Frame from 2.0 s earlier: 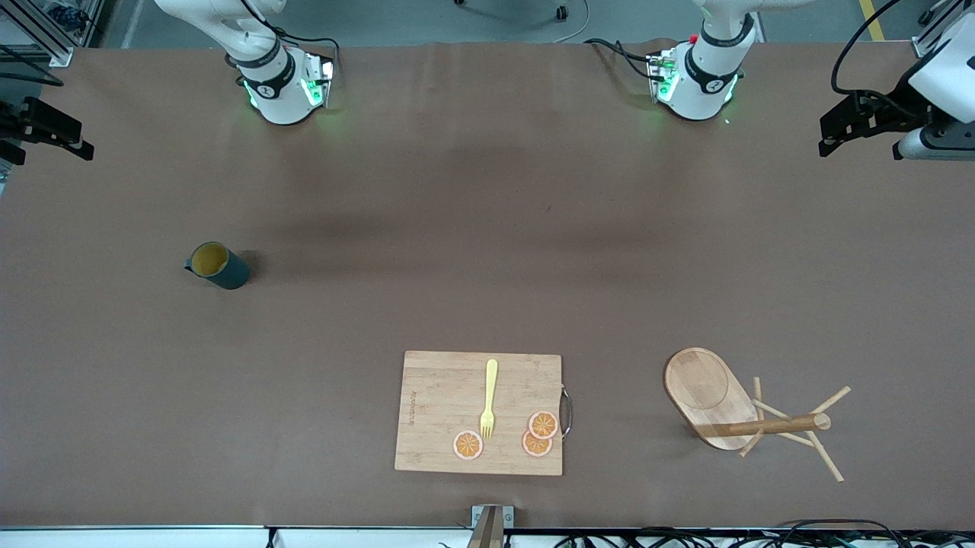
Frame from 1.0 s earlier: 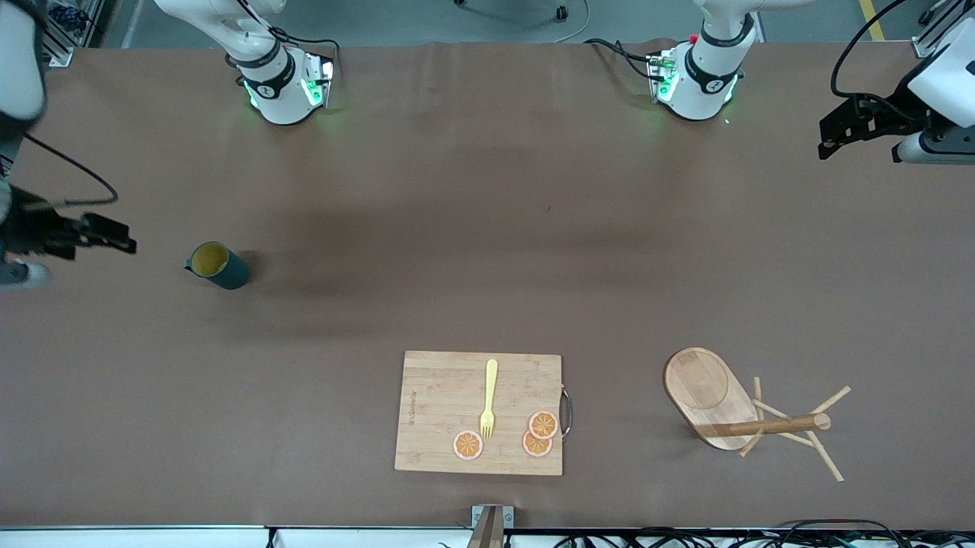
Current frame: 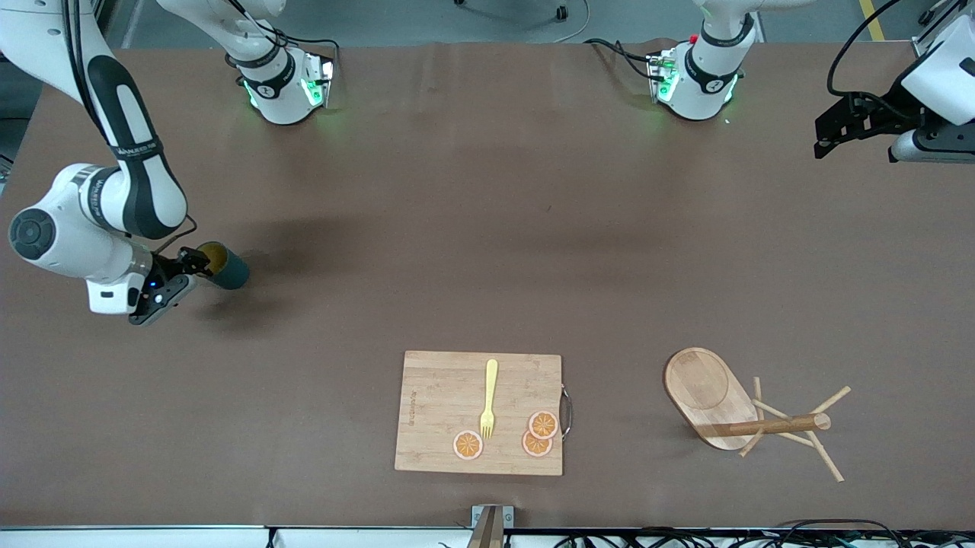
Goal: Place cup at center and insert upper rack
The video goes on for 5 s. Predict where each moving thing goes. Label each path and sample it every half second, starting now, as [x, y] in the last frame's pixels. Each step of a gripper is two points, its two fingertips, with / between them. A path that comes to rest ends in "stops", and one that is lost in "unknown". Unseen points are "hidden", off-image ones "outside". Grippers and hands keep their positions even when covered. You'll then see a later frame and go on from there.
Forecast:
dark teal mug: [218, 265] [218, 265] [218, 265] [305, 251] [396, 236] [468, 225] [508, 232] [503, 239] stops
robot's left gripper: [819, 154]/[887, 157] [819, 154]/[887, 157] [817, 154]/[885, 158] [814, 159]/[882, 163] [801, 171]/[866, 176] [770, 187]/[832, 190] [752, 232]/[810, 233] [725, 248]/[780, 245] [608, 230]/[659, 219] [515, 213]/[557, 195] [460, 207]/[491, 186]
robot's right gripper: [173, 301]/[205, 273] [183, 290]/[212, 265] [197, 282]/[205, 274] [235, 271]/[236, 270] [373, 240]/[375, 239] [455, 221]/[457, 221] [489, 234]/[490, 233] [474, 240]/[494, 235] [376, 243]/[423, 228] [179, 264]/[231, 254] [74, 253]/[131, 252]

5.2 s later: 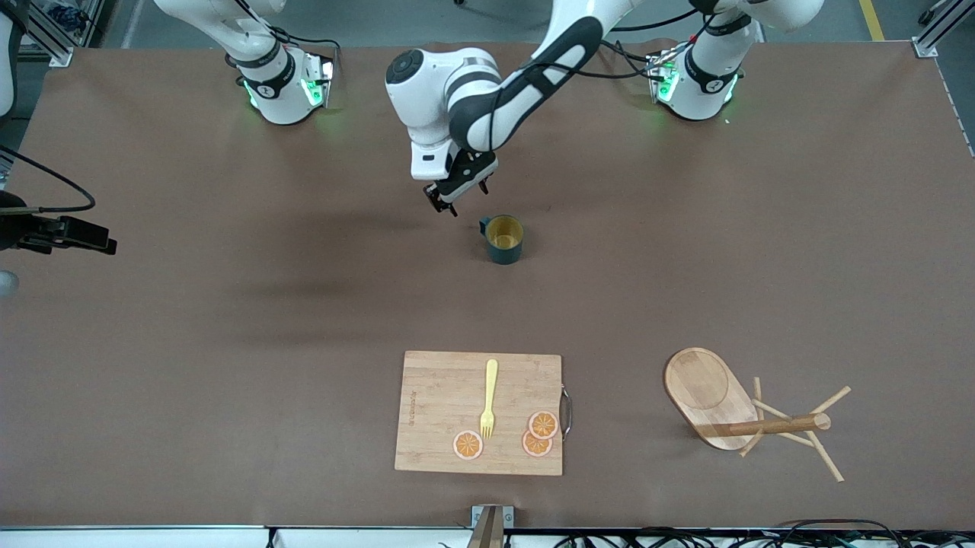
dark teal mug: [503, 239] [503, 239] [503, 239] [503, 239] [500, 240] [517, 244] [578, 265] [643, 301] [696, 343] [709, 371] [720, 391]
robot's left gripper: [455, 212]/[483, 191] [459, 223]/[483, 203] [475, 230]/[497, 210] [478, 235]/[496, 219] [483, 232]/[490, 226] [483, 234]/[490, 227] [556, 250]/[562, 241] [637, 290]/[640, 279] [709, 336]/[708, 324] [736, 376]/[731, 364] [745, 386]/[740, 374]
robot's right gripper: [53, 247]/[112, 248] [75, 239]/[134, 237] [63, 207]/[123, 205] [44, 184]/[107, 182] [32, 169]/[96, 166] [34, 167]/[98, 164] [28, 161]/[93, 157] stops

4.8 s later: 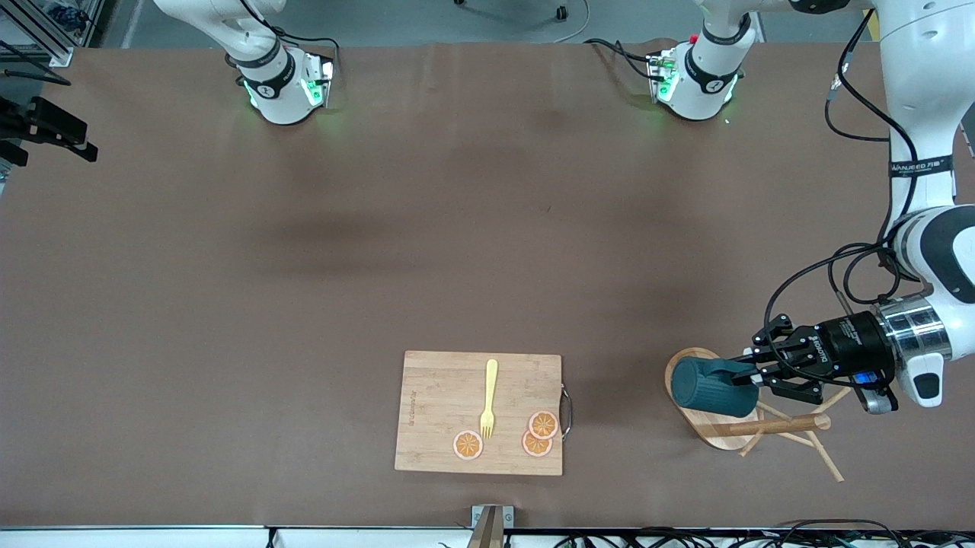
dark teal mug: [714, 385] [727, 398] [746, 406] stops
robot's left gripper: [734, 381]/[730, 369] [749, 391]/[744, 380] [768, 399]/[762, 388] [774, 401]/[769, 390] [789, 406]/[773, 366] [815, 326]/[833, 294] [804, 245]/[859, 233] [794, 180]/[857, 174] [778, 160]/[842, 160] [798, 154]/[863, 155] [805, 160]/[870, 161]

